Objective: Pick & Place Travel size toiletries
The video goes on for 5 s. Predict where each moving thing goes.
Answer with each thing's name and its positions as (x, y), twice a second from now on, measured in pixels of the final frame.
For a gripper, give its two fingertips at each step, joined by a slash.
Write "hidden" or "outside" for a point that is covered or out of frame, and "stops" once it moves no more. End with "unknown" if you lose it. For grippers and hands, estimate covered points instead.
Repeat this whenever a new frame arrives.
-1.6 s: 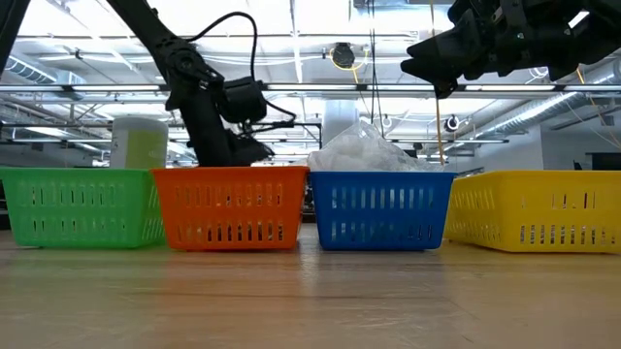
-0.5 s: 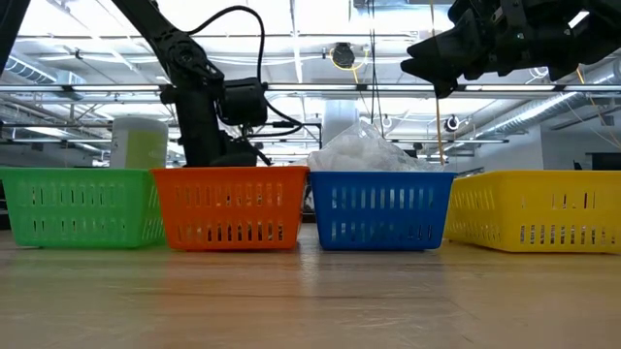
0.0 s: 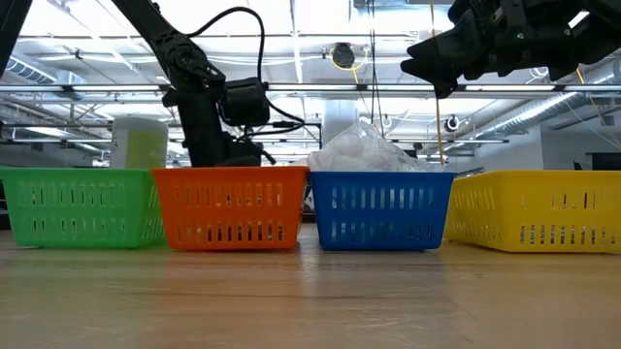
black disc in plastic wrap: hidden hidden (238, 153) (236, 136) (238, 140) (243, 174) (247, 202) stops
robot's left gripper: (225, 227)/(225, 227) (241, 184)/(241, 184) (250, 117)/(250, 117) (250, 69)/(250, 69) (253, 124)/(253, 124) (269, 130)/(264, 120) (191, 135)/(196, 129) (107, 169)/(125, 173) (91, 220)/(113, 222) (130, 208)/(153, 205) (144, 216)/(166, 212)

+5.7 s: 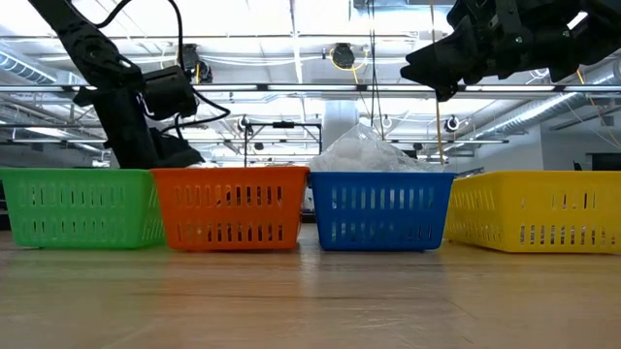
black disc in plastic wrap: hidden hidden hidden (213, 148) (234, 111) (237, 141) (241, 171) (243, 184) stops
robot's left gripper: (151, 230)/(163, 228) (159, 224)/(159, 224) (179, 180)/(179, 180) (210, 118)/(210, 118) (218, 79)/(218, 79) (230, 123)/(230, 123) (240, 171)/(240, 169) (251, 166)/(257, 146) (243, 141)/(254, 124) (186, 183)/(202, 179) (186, 202)/(204, 200)

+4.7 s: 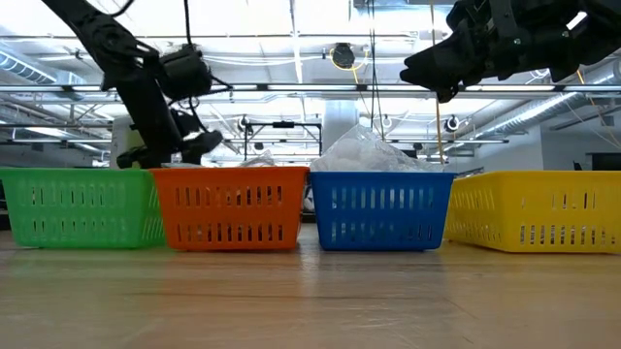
wrapped red toothbrush: hidden hidden hidden hidden hidden hidden hidden hidden (213, 149) (174, 149) (147, 152)
robot's left gripper: (184, 189)/(201, 187) (184, 215)/(202, 214) (185, 220)/(202, 219) (194, 220)/(198, 220) (197, 222)/(214, 220) (202, 209)/(224, 207) (204, 210)/(218, 209) (208, 210)/(213, 209) (226, 146)/(230, 144) (202, 117)/(206, 112) (176, 143)/(181, 137)

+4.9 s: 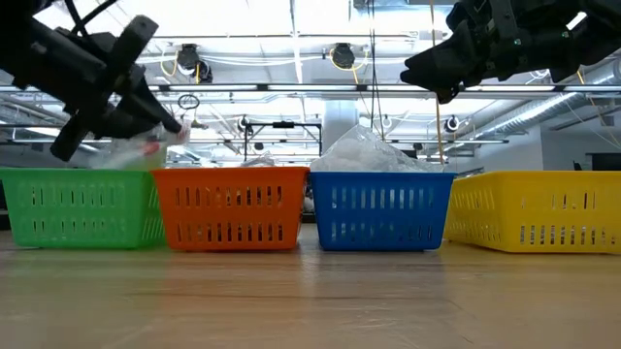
wrapped red toothbrush: (144, 148) (146, 177) (115, 217) (112, 225) stops
wrapped green toothbrush: hidden hidden hidden hidden hidden hidden hidden hidden (213, 159) (172, 120) (129, 119)
robot's left gripper: (177, 136)/(182, 129) (174, 164)/(184, 154) (172, 156)/(198, 128) (176, 152)/(195, 147) (211, 192)/(226, 193) (213, 222)/(225, 226) (208, 238)/(213, 239) (217, 229)/(218, 229) (229, 147)/(231, 146) (193, 114)/(194, 112) (164, 110)/(165, 107)

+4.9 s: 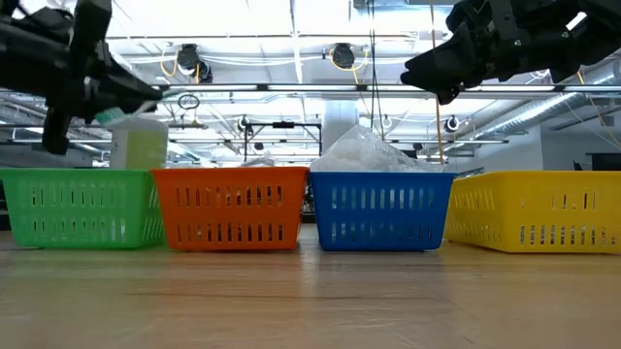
wrapped green toothbrush: (128, 111) (134, 153) hidden hidden hidden hidden hidden hidden hidden hidden hidden
wrapped gray-blue toothbrush: hidden hidden hidden hidden hidden hidden hidden hidden (205, 155) (170, 125) (151, 127)
robot's left gripper: (161, 100)/(162, 97) (170, 135)/(175, 128) (169, 110)/(188, 83) (199, 86)/(216, 72) (179, 179)/(198, 174) (173, 215)/(191, 216) (173, 228)/(187, 229) (191, 211)/(193, 210) (198, 139)/(199, 136) (148, 130)/(149, 127) (126, 127)/(128, 119)

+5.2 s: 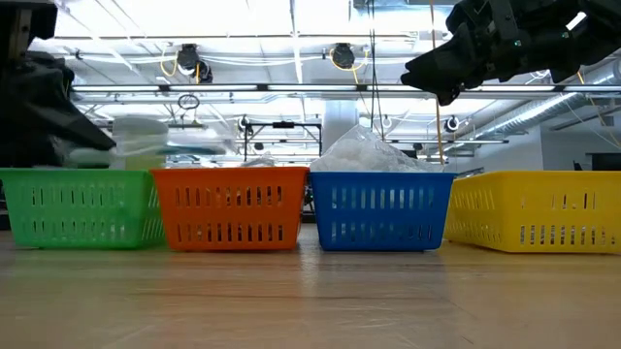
wrapped gray-blue toothbrush: (147, 151) (107, 200) hidden hidden hidden hidden hidden hidden hidden hidden hidden
wrapped light blue toothbrush: hidden hidden hidden hidden hidden hidden hidden hidden (238, 126) (183, 117) (135, 126)
robot's left gripper: (114, 157)/(116, 148) (115, 168)/(123, 126) (143, 133)/(149, 83) (189, 107)/(203, 85) (192, 167)/(210, 163) (211, 192)/(228, 195) (209, 216)/(225, 221) (215, 221)/(220, 222) (242, 156)/(242, 156) (199, 107)/(199, 106) (158, 118)/(159, 115)

